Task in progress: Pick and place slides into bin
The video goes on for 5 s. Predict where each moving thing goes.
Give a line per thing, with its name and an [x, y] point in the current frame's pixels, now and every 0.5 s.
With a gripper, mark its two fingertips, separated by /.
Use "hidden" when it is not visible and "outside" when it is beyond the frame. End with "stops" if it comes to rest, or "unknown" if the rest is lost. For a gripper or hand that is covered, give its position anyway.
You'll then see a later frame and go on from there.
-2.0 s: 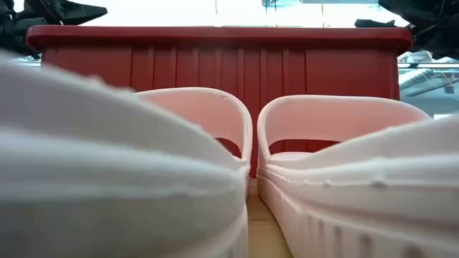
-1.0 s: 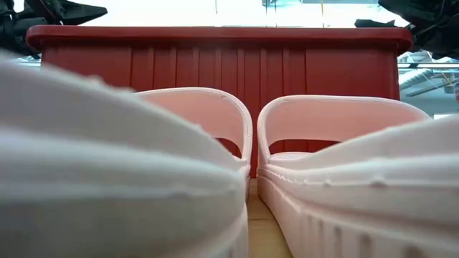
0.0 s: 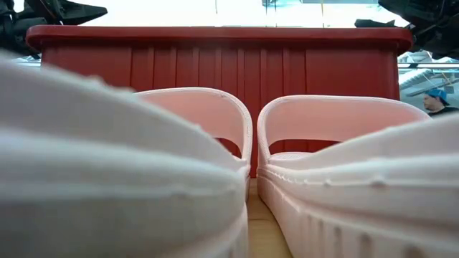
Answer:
left gripper: [107, 9]/[107, 12] [107, 9]/[107, 12] [107, 9]/[107, 12] [107, 9]/[107, 12] [98, 0]/[112, 21] [84, 9]/[107, 15] [70, 18]/[103, 9] outside outside outside outside
right gripper: [356, 20]/[355, 24] [356, 20]/[355, 24] [356, 20]/[355, 24] [357, 19]/[355, 24] [372, 0]/[380, 0] [375, 0]/[382, 0] [379, 0]/[385, 0] outside outside outside outside

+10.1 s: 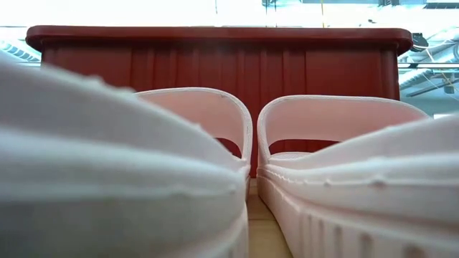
right gripper: outside outside outside outside outside outside outside [276, 68]/[290, 68] [267, 73]/[282, 73] [255, 79]/[272, 79] [242, 91]/[260, 91]

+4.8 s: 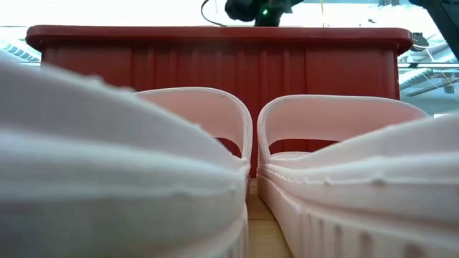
right gripper: [247, 82]/[265, 82] [233, 104]/[251, 104] [240, 122]/[258, 122] [240, 124]/[261, 124] [240, 126]/[264, 126] [240, 128]/[265, 128] [240, 121]/[265, 121] [240, 112]/[265, 112] [240, 91]/[265, 91] [240, 61]/[265, 61] outside

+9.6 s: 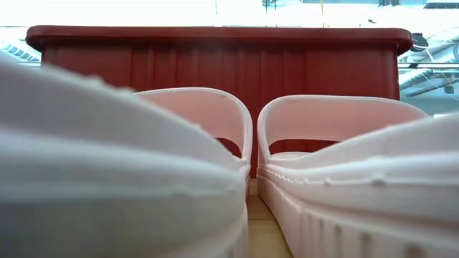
right gripper: outside outside outside outside outside outside [247, 64]/[262, 64] [245, 71]/[260, 71] [244, 82]/[258, 82] [244, 94]/[258, 94] [243, 104]/[259, 104]

